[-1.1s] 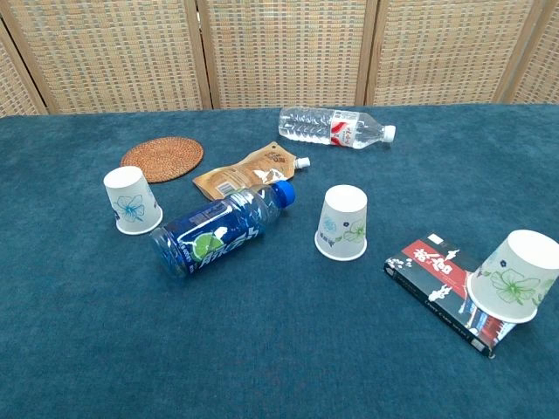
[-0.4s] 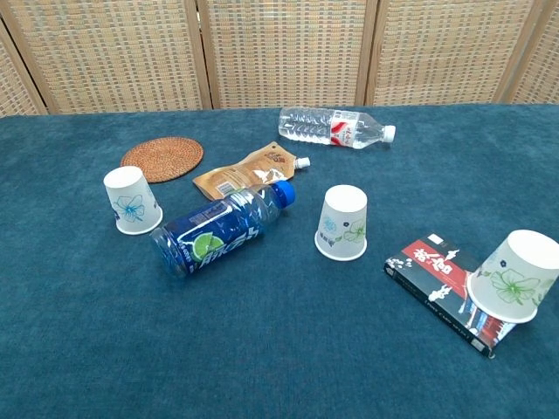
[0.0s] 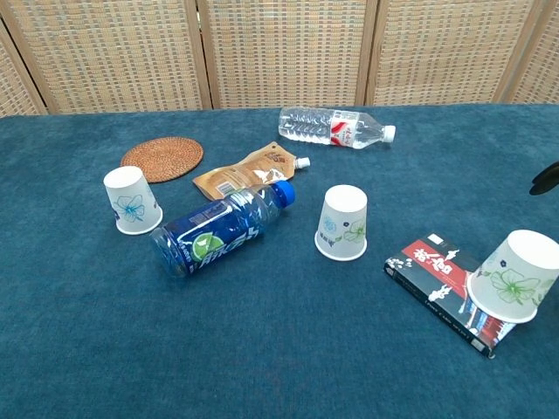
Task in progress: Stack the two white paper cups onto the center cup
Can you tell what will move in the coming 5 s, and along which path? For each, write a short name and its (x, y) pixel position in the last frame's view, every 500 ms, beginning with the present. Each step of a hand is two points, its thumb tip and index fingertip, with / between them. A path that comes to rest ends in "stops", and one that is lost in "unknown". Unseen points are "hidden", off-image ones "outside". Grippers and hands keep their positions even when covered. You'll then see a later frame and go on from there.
white paper cup with green flower: (514, 277) (513, 277) (507, 278) (452, 203) (384, 168) (337, 170) (346, 172) (345, 206) (344, 215) stops
left robot hand: outside outside outside outside outside outside outside outside outside (26, 177)/(74, 83) (118, 202)/(161, 142)
right robot hand: (557, 262)/(531, 192) (557, 280)/(520, 213) (540, 285)/(509, 242) (483, 208)/(458, 162) (408, 168)/(385, 129) (354, 167)/(332, 133) (362, 170)/(341, 135) (396, 189)/(335, 118) (478, 169)/(433, 93) (557, 153)/(542, 79) outside

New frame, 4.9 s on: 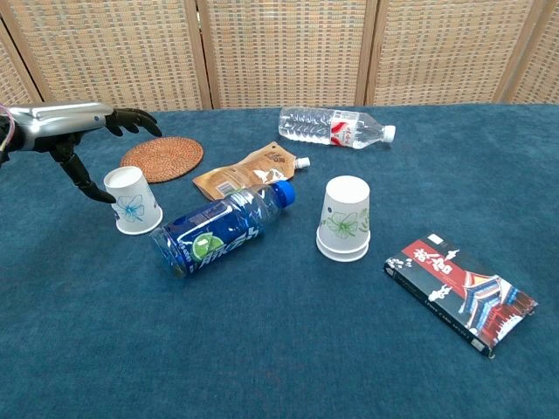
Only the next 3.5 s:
white paper cup with blue flower: (133, 201) (133, 201) (143, 173) (193, 119) (300, 136) (333, 156) (344, 201) (346, 211)
left robot hand: (114, 201)/(161, 135) (132, 205)/(160, 169) (146, 173)/(154, 155) (196, 116)/(205, 96) (311, 134)/(322, 114) (349, 157)/(358, 137) (354, 184)/(408, 107) (245, 146)/(296, 48)

